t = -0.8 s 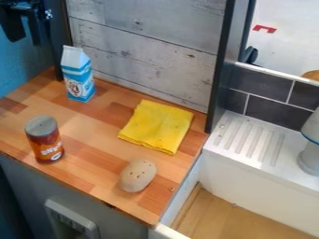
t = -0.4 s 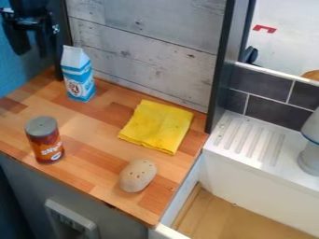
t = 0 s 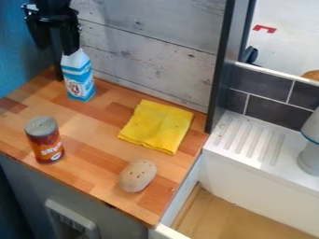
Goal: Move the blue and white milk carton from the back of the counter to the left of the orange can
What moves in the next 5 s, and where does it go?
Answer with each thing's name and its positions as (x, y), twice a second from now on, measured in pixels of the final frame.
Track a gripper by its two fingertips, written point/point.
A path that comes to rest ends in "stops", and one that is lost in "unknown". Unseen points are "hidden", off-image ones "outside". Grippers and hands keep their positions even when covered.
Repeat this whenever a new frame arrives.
blue and white milk carton: (78, 75) (78, 75) (78, 75) (78, 75) (78, 75) (73, 74) (40, 82) (8, 89) (3, 99) (5, 107) (5, 109)
black robot gripper: (43, 48)/(71, 54) (46, 46)/(75, 53) (50, 45)/(78, 52) (53, 48)/(81, 55) (56, 65)/(82, 71) (54, 65)/(76, 71) (29, 71)/(42, 77) (5, 76)/(7, 82) (0, 85)/(0, 91) (0, 94)/(2, 101) (12, 93)/(19, 101)

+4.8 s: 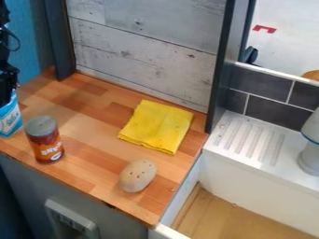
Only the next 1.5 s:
black robot gripper: (0, 97)/(4, 105) (30, 88)/(42, 96) (60, 78)/(80, 86) (90, 69)/(118, 77)

